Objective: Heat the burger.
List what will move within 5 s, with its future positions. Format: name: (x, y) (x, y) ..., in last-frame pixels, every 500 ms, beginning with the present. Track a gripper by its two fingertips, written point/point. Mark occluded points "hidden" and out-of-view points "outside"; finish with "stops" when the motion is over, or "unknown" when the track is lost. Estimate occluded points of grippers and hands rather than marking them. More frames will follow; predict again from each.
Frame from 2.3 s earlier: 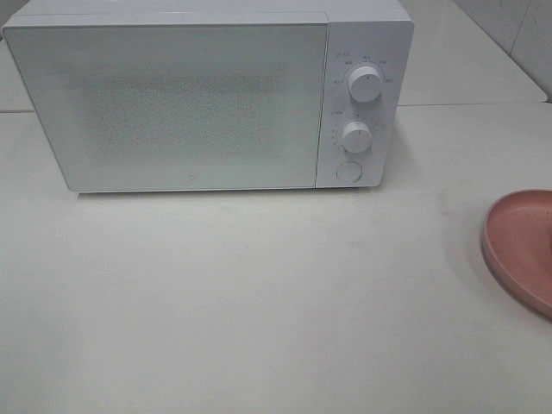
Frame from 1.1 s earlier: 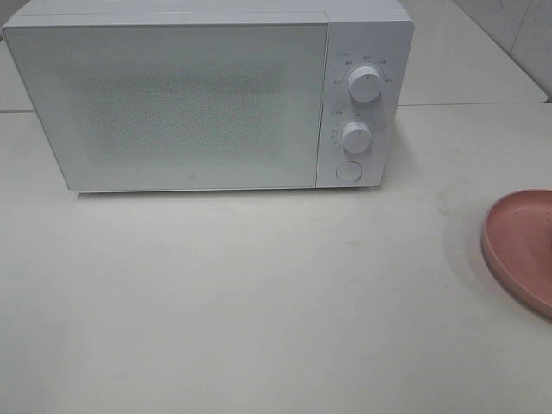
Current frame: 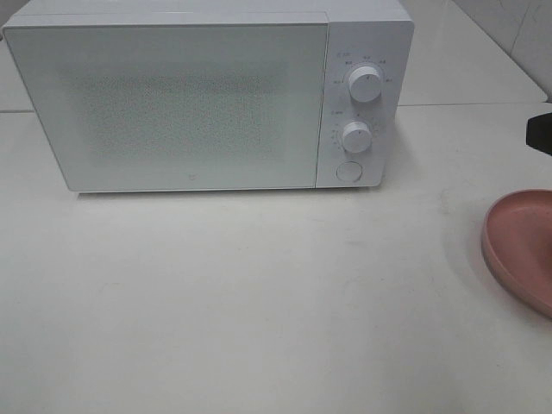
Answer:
black robot gripper: outside (514, 97)/(524, 93) (463, 126)/(472, 122) (410, 154)/(418, 149) (366, 188)/(373, 185) (362, 181)/(371, 178) (362, 179)/(371, 176) (380, 172)/(385, 174) (391, 183)/(392, 190) (378, 190)/(379, 196) (364, 188)/(364, 194)

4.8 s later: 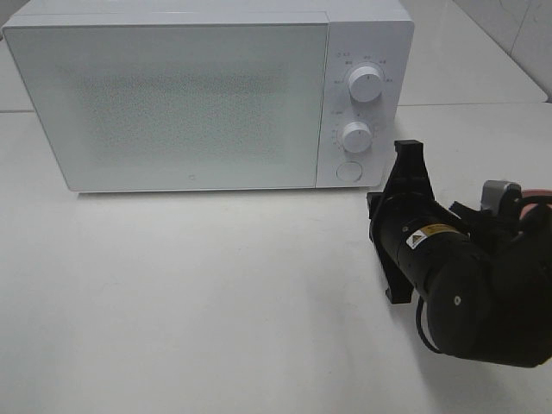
white microwave door: (172, 106) (172, 106) (172, 106) (172, 106) (172, 106) (170, 121) (149, 156) (106, 189) stops
black robot gripper: (371, 194)/(372, 200) (353, 179)/(354, 185) (346, 174)/(347, 180) (343, 171)/(344, 177) (345, 168)/(346, 174) (343, 168)/(344, 174) (343, 167)/(344, 173) (345, 166)/(346, 172) (349, 162)/(350, 169) (349, 168)/(360, 205) (373, 200)/(395, 229)

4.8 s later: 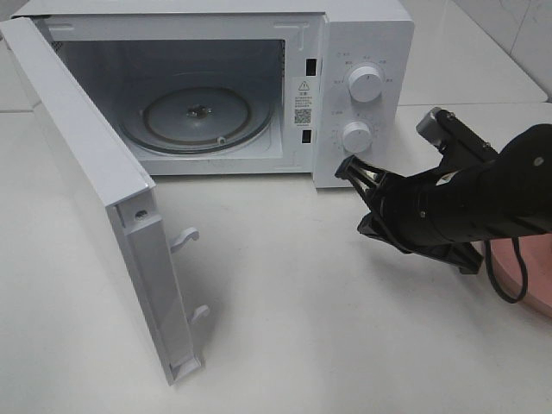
black robot gripper: (349, 172)/(367, 226) (409, 243)/(437, 234) (454, 259)/(498, 230) (465, 255)/(533, 230) (465, 268)/(542, 244) (459, 279)/(531, 256) (465, 280)/(517, 261) (484, 275)/(507, 264) (505, 275)/(516, 265) (518, 280)/(527, 271) (528, 285)/(536, 276)

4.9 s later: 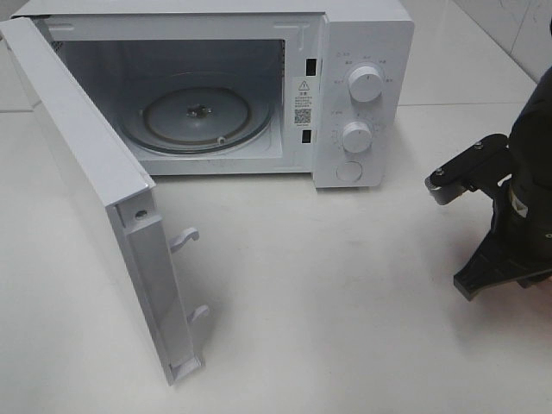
pink plate: hidden (542, 241) (526, 243) (507, 243) (463, 231) (411, 216) (377, 221) (341, 223) (332, 228) (331, 232) (308, 204)
burger: hidden hidden hidden (527, 207) (481, 190) (415, 169) (374, 168) (329, 168) (313, 177) (307, 186) (285, 161)
black robot gripper: (525, 284)/(534, 275) (534, 287)/(543, 280) (531, 280)/(536, 283) (525, 272)/(526, 284) (497, 254)/(498, 268) (450, 241)/(450, 255) (420, 241)/(421, 255) (396, 239)/(398, 252) (399, 244)/(399, 256) (409, 249)/(407, 260) (382, 219)/(380, 231)

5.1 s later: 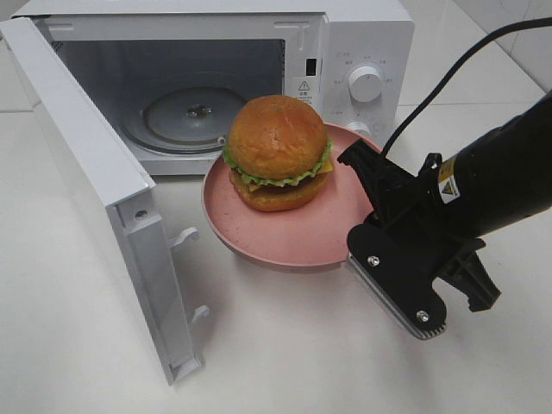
pink plate: (300, 195) (251, 180) (232, 169) (213, 158) (197, 145) (184, 131) (177, 121) (193, 111) (200, 107) (196, 111) (195, 110)
burger: (278, 153) (229, 141) (210, 132) (191, 122) (176, 111) (168, 97) (165, 89) (186, 77) (192, 73) (185, 79) (187, 80)
black robot gripper: (373, 210)/(371, 221) (324, 195)/(322, 206) (296, 180)/(294, 191) (268, 165)/(266, 175) (244, 150)/(242, 159) (227, 135)/(225, 144) (213, 123)/(211, 133) (219, 118)/(217, 128) (221, 116)/(219, 125) (219, 118)/(217, 128) (214, 102)/(222, 145)

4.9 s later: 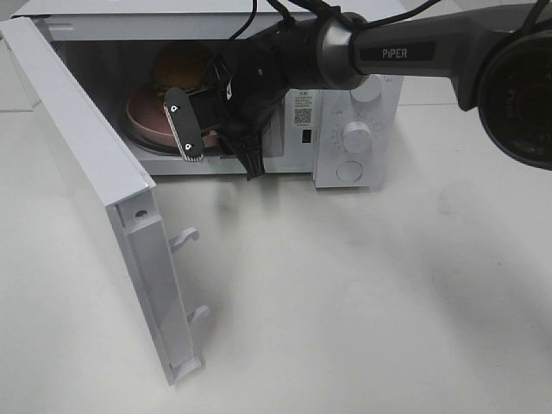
black robot gripper: (213, 102)/(219, 141) (218, 103)/(233, 164) (246, 99)/(261, 174) (275, 96)/(290, 183) (338, 110)/(327, 204) (438, 141)/(402, 242) outside outside outside outside outside

